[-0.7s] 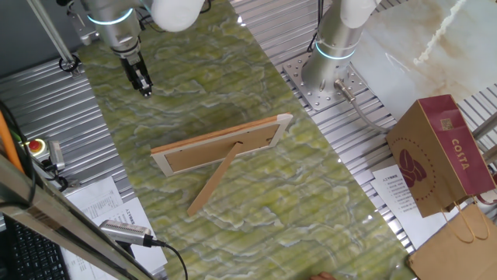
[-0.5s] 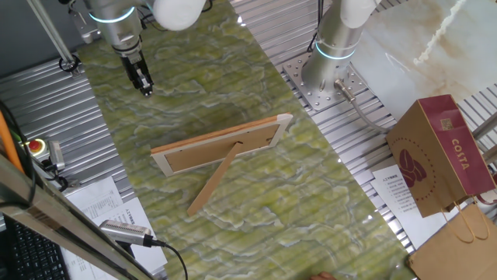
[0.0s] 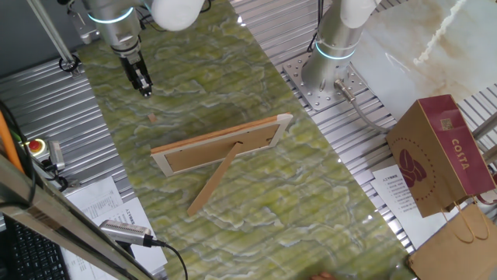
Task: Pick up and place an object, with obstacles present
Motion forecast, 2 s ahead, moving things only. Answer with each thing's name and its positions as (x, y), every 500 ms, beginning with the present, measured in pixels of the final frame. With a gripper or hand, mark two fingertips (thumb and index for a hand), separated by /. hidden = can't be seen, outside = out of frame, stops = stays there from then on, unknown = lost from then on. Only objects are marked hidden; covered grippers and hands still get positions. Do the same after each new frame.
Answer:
wooden picture frame with stand: (222, 147) (222, 147) (298, 190) (374, 233) (419, 258)
human hand: (312, 278)/(323, 275) (303, 193)/(309, 172) outside outside outside
gripper: (147, 98)/(144, 94) (147, 98)/(144, 93) (142, 92)/(139, 88) (138, 85)/(138, 85) (137, 84)/(137, 84)

